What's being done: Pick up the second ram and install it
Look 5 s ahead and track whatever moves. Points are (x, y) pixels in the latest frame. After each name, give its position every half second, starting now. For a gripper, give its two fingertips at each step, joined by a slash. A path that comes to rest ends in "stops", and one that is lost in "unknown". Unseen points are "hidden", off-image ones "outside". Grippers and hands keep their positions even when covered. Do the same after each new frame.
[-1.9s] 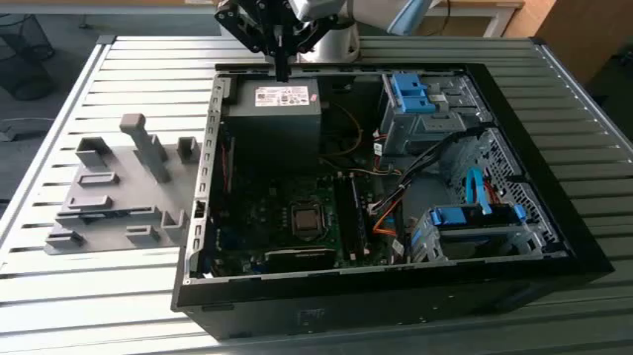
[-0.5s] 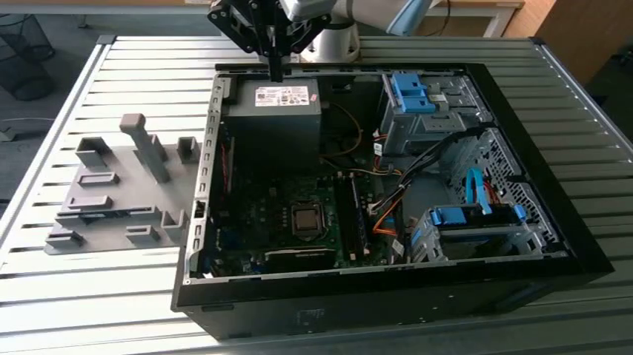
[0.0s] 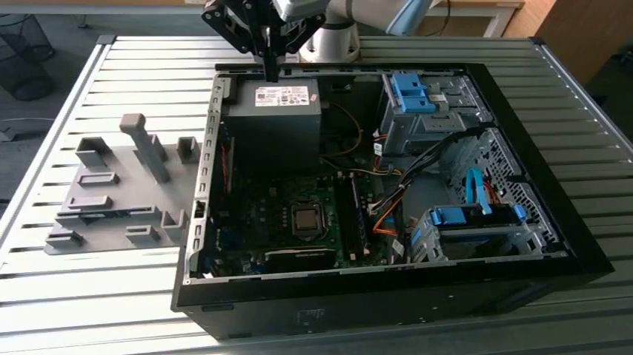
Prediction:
gripper: (274, 82)/(273, 82) (270, 82)/(269, 82) (266, 82)/(265, 82) (263, 82)/(262, 82) (260, 83)/(260, 83) (257, 83)/(257, 83) (254, 83)/(254, 83) (250, 83)/(250, 83) (243, 84)/(242, 84) (235, 84)/(235, 84) (228, 84)/(227, 84)

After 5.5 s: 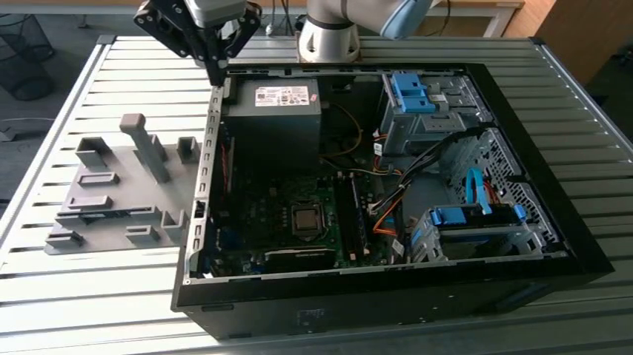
gripper: (221, 85)/(220, 85) (214, 85)/(213, 85) (206, 86)/(206, 86) (196, 86)/(196, 86) (188, 86)/(187, 86) (179, 87)/(179, 87) (169, 88)/(168, 88) (158, 91)/(158, 91) (147, 93)/(147, 93) (134, 95)/(133, 95) (119, 99)/(118, 99)

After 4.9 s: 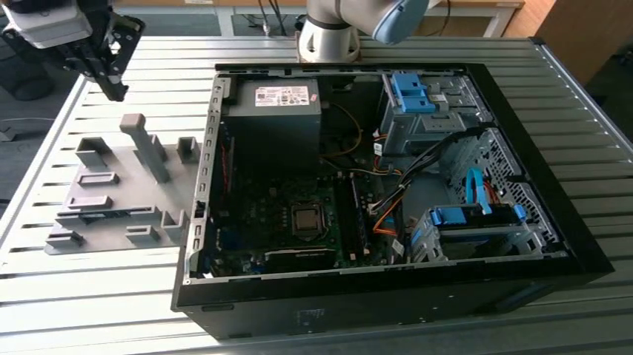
gripper: (122, 98)/(122, 98) (106, 104)/(105, 104) (90, 108)/(89, 108) (77, 111)/(77, 111) (76, 111)/(76, 111) (73, 112)/(73, 112) (61, 118)/(61, 118) (50, 120)/(50, 120) stops

